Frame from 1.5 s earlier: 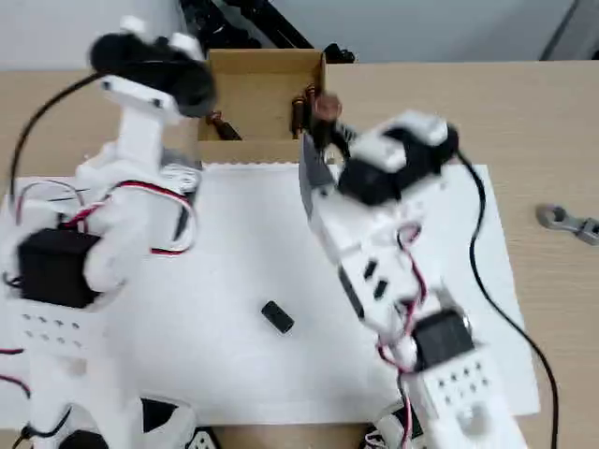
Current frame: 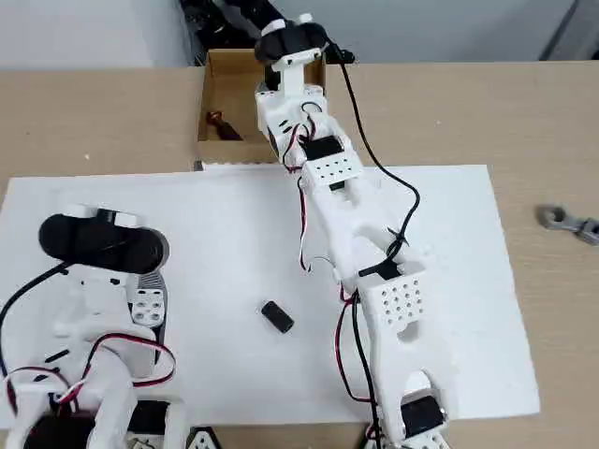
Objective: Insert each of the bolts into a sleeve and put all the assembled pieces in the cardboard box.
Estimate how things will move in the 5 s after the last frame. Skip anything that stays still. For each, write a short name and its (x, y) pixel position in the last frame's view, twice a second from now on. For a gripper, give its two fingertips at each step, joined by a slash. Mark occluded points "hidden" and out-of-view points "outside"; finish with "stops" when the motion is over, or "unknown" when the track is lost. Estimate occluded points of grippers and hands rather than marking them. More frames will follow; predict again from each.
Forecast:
copper bolt: hidden hidden hidden hidden hidden (109, 272) (109, 272) (109, 272) (106, 270) (101, 266) (96, 227)
left gripper: (140, 260)/(153, 260) (145, 262)/(157, 262) (133, 254)/(165, 254) (101, 245)/(142, 243) (89, 249)/(129, 247) (80, 267)/(119, 263) (88, 281)/(124, 277) (90, 281)/(124, 276) (97, 282)/(124, 278) (97, 276)/(114, 273) (82, 230)/(95, 242)
right gripper: (262, 82)/(279, 80) (259, 88)/(288, 83) (271, 101)/(302, 97) (299, 134)/(331, 130) (327, 203)/(355, 199) (350, 265)/(367, 262) (354, 273)/(366, 271) stops

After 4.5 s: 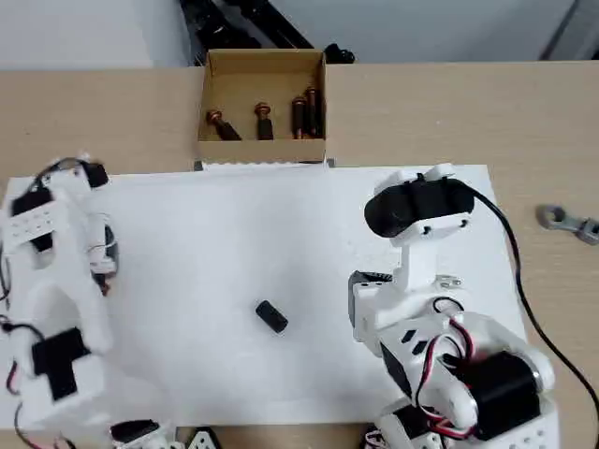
copper bolt: (101, 266) (96, 227) (117, 255) (130, 271) (130, 271) (130, 271) (130, 271) (130, 271) (130, 271) (129, 270) (123, 268)
left gripper: (97, 276)/(114, 273) (82, 230)/(95, 242) (106, 255)/(115, 265) (118, 266)/(129, 279) (109, 262)/(134, 273) (98, 270)/(131, 258) (97, 282)/(118, 256) (110, 282)/(127, 255) (125, 285)/(140, 258) (126, 287)/(138, 262) (126, 278)/(133, 265)

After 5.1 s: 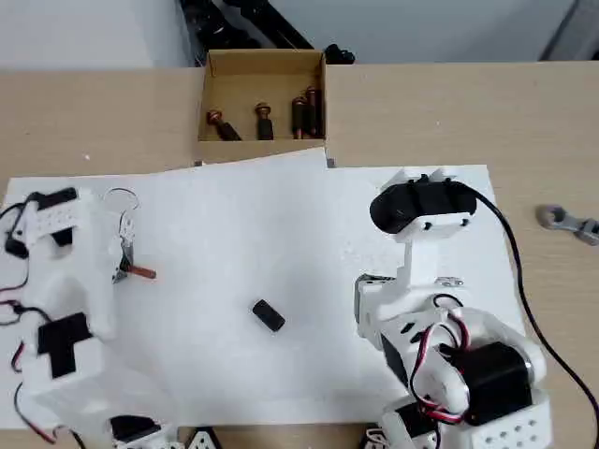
copper bolt: (122, 268) (95, 241) (80, 198) (65, 156) hidden hidden hidden hidden hidden hidden hidden
black sleeve: (269, 315) (266, 314) (266, 314) (266, 314) (266, 314) hidden hidden hidden hidden hidden (243, 240)
left gripper: (126, 276)/(132, 266) (95, 252)/(104, 241) (78, 204)/(89, 198) (60, 157)/(74, 156) (50, 180)/(67, 181) (19, 237)/(33, 236) (0, 259)/(7, 257) (0, 260)/(5, 259) (0, 258)/(5, 257) (0, 245)/(4, 245) (0, 233)/(4, 233)
right gripper: (358, 278)/(369, 275) (358, 278)/(369, 275) (337, 288)/(350, 281) (316, 297)/(332, 287) (293, 311)/(314, 294) (265, 325)/(292, 303) (253, 328)/(282, 304) (255, 323)/(278, 304) (256, 313)/(271, 299) (244, 281)/(262, 267) (231, 250)/(253, 235)

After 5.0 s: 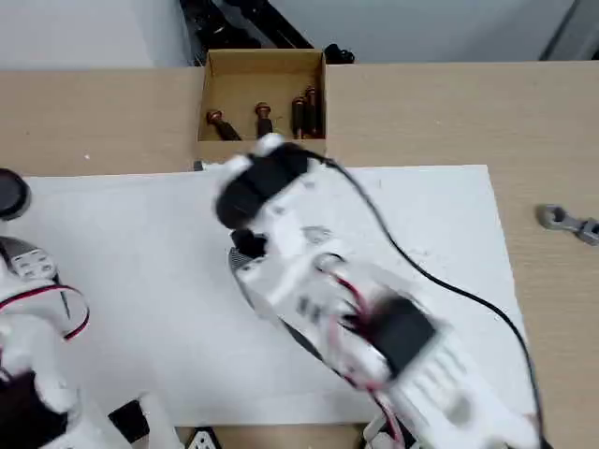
copper bolt: hidden hidden hidden (226, 153) (256, 145) (260, 157) (255, 145) (264, 150) (270, 152) (264, 151) (260, 148)
black sleeve: (243, 240) (319, 268) (325, 253) (310, 229) (280, 221) (271, 227) (270, 225) hidden hidden hidden (271, 219)
left gripper: (0, 233)/(4, 233) (88, 168)/(102, 167) (158, 145)/(178, 139) (218, 134)/(242, 123) (249, 129)/(274, 117) (255, 138)/(279, 129) (248, 126)/(272, 116) (257, 128)/(283, 122) (263, 129)/(289, 126) (255, 126)/(281, 124) (249, 123)/(275, 121)
right gripper: (231, 250)/(253, 235) (304, 268)/(328, 257) (309, 251)/(334, 241) (294, 227)/(320, 218) (266, 223)/(287, 210) (259, 227)/(280, 214) (257, 224)/(278, 210) (259, 222)/(280, 207) (259, 220)/(281, 205) (256, 221)/(279, 200) (253, 223)/(277, 196)

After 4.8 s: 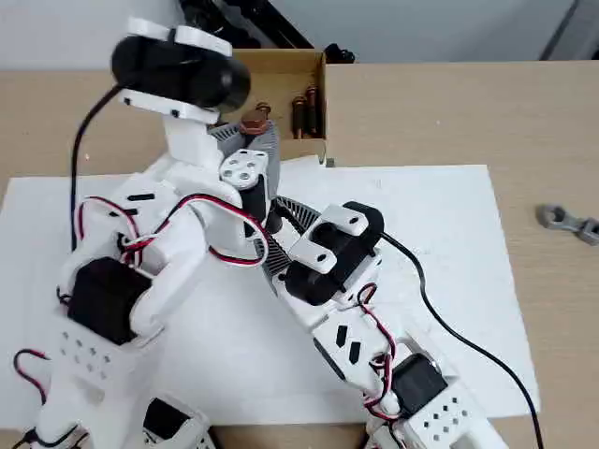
copper bolt: (260, 150) (260, 145) (261, 148) (263, 153) (270, 162) (280, 170) hidden (277, 140) (262, 84) hidden (284, 123)
black sleeve: (271, 219) (271, 219) (275, 216) (279, 213) (282, 211) hidden hidden (277, 149) (262, 94) hidden hidden
left gripper: (249, 124)/(274, 123) (250, 121)/(276, 118) (251, 127)/(277, 123) (253, 136)/(278, 130) (262, 143)/(287, 137) (276, 151)/(307, 148) (259, 147)/(294, 148) (182, 140)/(208, 146) (110, 167)/(127, 170) (88, 189)/(105, 191) (91, 195)/(108, 197)
right gripper: (253, 223)/(278, 196) (253, 223)/(276, 196) (258, 219)/(281, 195) (264, 214)/(287, 192) (270, 209)/(293, 190) (272, 206)/(297, 189) (272, 195)/(298, 181) (261, 142)/(288, 133) (251, 83)/(274, 75) (261, 73)/(282, 68) (268, 102)/(290, 98)

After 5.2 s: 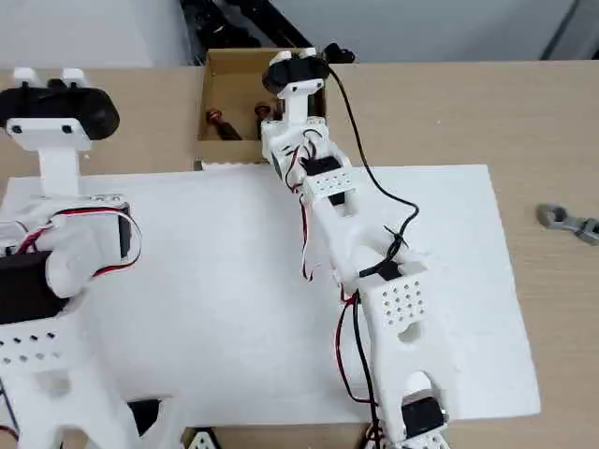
left gripper: (92, 196)/(109, 198) (92, 196)/(109, 198) (103, 212)/(118, 213) (114, 228)/(127, 228) (125, 243)/(137, 243) (125, 263)/(136, 263) (126, 280)/(135, 280) (131, 280)/(140, 280) stops
right gripper: (272, 118)/(295, 114) (271, 114)/(299, 110) (327, 166)/(348, 163) (383, 218)/(398, 215) (439, 269)/(447, 268) (423, 278)/(432, 276) (407, 288)/(416, 286) (401, 296)/(410, 294) stops

